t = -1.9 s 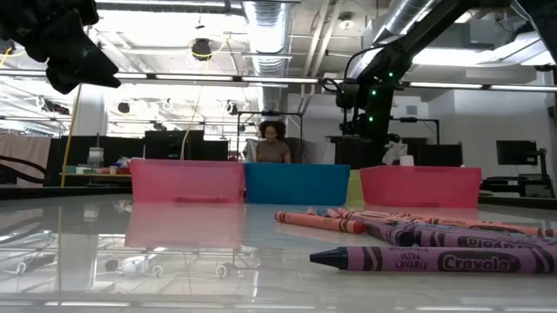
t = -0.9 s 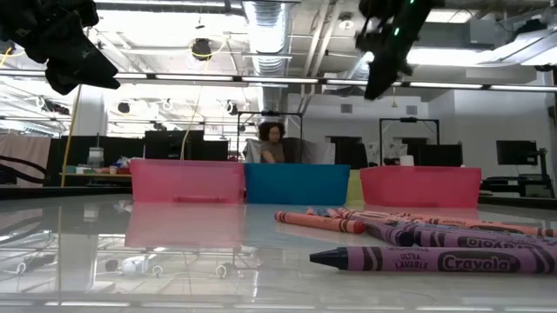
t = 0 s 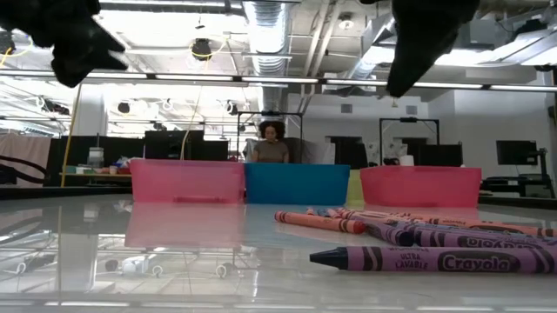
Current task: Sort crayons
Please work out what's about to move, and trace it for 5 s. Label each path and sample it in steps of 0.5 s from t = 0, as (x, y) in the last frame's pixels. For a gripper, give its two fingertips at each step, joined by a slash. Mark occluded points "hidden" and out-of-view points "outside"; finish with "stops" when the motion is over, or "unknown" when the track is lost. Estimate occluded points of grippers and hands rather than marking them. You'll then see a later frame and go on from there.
robot's left gripper: (126, 66)/(124, 52) (130, 42)/(125, 25) (133, 28)/(130, 10) (134, 20)/(130, 2) stops
robot's right gripper: (391, 89)/(393, 93) (398, 143)/(403, 145) (425, 111)/(430, 117) (424, 110)/(428, 116) (449, 150)/(450, 152) (477, 164)/(477, 166) (481, 164)/(481, 167) (459, 170)/(464, 169) (451, 198)/(456, 191) (443, 200)/(448, 193) (439, 200)/(444, 193)

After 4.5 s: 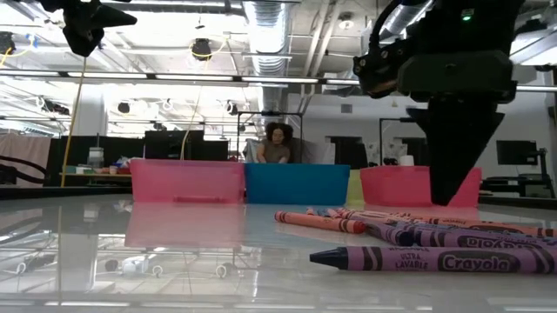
red crayon: (449, 220) (449, 220) (449, 220) (451, 221) (457, 200) (443, 176) (425, 153) (406, 130) hidden hidden hidden
robot's right gripper: (443, 200)/(448, 193) (439, 200)/(444, 193) (447, 223)/(452, 214) (454, 229)/(458, 225) (457, 217)/(457, 217) (425, 114)/(426, 114) (422, 122)/(422, 121) (407, 130)/(407, 130) (421, 154)/(421, 154) (416, 167)/(416, 167) (410, 150)/(413, 147)

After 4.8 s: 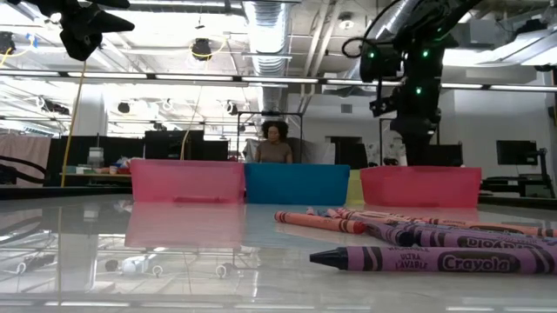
robot's right gripper: (415, 165)/(417, 162) (396, 110)/(400, 113) (381, 79)/(383, 88) (344, 131)/(345, 145) (440, 172)/(441, 181) (462, 188)/(462, 195) (456, 181)/(457, 187) (444, 180)/(445, 185) (457, 228)/(457, 227) (447, 192)/(447, 194) (458, 198)/(459, 200)

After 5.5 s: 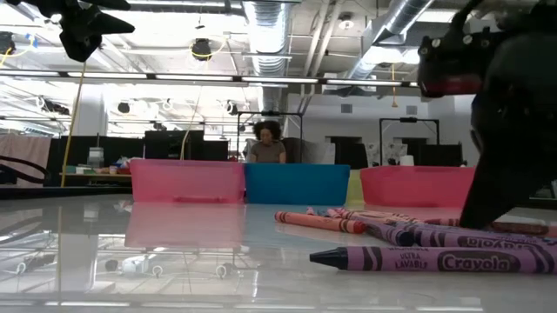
red-orange crayon: (487, 226) (497, 227) (497, 221) (498, 184) (487, 139) (460, 127) (438, 118) hidden hidden hidden hidden
robot's left gripper: (134, 26)/(130, 9) (134, 28)/(131, 11) (134, 28)/(131, 11) (134, 28)/(131, 11) (134, 28)/(131, 11) (133, 32)/(130, 16) (133, 33)/(129, 17) stops
robot's right gripper: (466, 228)/(468, 225) (480, 231)/(481, 229) (480, 229)/(480, 229) (481, 193)/(481, 193) (455, 113)/(455, 113) (411, 93)/(411, 93) (441, 124)/(441, 124) (428, 159)/(428, 159) (415, 168)/(415, 168) (411, 171)/(415, 168) (400, 137)/(405, 136)

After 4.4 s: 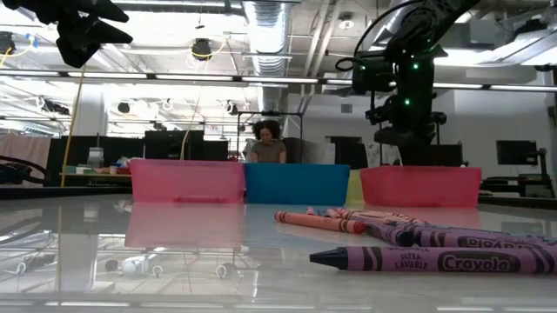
robot's right gripper: (411, 171)/(414, 168) (402, 149)/(407, 146) (390, 94)/(395, 99) (368, 80)/(370, 90) (303, 129)/(309, 142) (229, 166)/(238, 185) (221, 139)/(229, 158) (321, 114)/(325, 131) (375, 115)/(378, 129) (417, 144)/(419, 153) (395, 170)/(400, 174)

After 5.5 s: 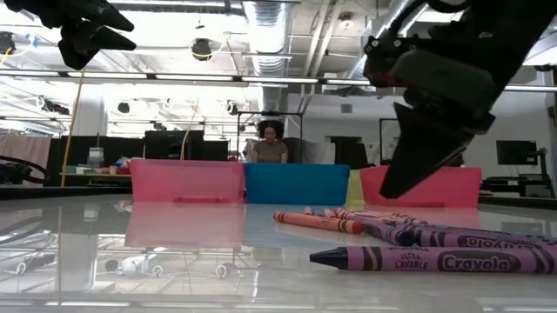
pink crayon: (382, 216) (382, 216) (382, 216) (388, 213) (395, 210) (366, 181) (257, 119) (211, 126) (207, 144) (205, 152) hidden
robot's left gripper: (135, 43)/(133, 29) (135, 44)/(133, 29) (135, 44)/(133, 29) (135, 45)/(134, 30) (136, 47)/(135, 33) (135, 41)/(134, 27) (131, 50)/(130, 38) (131, 50)/(129, 38) stops
robot's right gripper: (384, 192)/(389, 192) (368, 184)/(375, 184) (373, 191)/(380, 191) (374, 223)/(381, 221) (385, 223)/(386, 223) (354, 181)/(354, 181) (250, 119)/(251, 119) (209, 120)/(209, 120) (205, 140)/(205, 140) (205, 149)/(206, 149) (208, 154)/(209, 154)

